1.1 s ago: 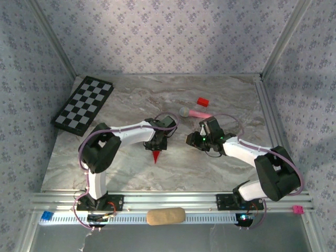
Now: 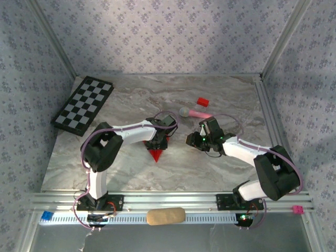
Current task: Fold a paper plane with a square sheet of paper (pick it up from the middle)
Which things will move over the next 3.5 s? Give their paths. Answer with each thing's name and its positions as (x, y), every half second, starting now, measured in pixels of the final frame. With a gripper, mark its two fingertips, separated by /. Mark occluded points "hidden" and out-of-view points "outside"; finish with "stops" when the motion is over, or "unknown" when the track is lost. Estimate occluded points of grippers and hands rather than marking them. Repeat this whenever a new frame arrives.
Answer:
robot's left gripper: (153, 148)/(160, 148) (153, 147)/(161, 147) (154, 144)/(162, 143) (133, 123)/(149, 121) (85, 131)/(102, 127) (97, 122)/(113, 121) stops
robot's right gripper: (187, 142)/(192, 144) (187, 141)/(192, 143) (188, 141)/(192, 144) (206, 124)/(219, 127) (232, 130)/(249, 132) (222, 124)/(237, 123) (223, 121)/(241, 122) (223, 121)/(241, 122)

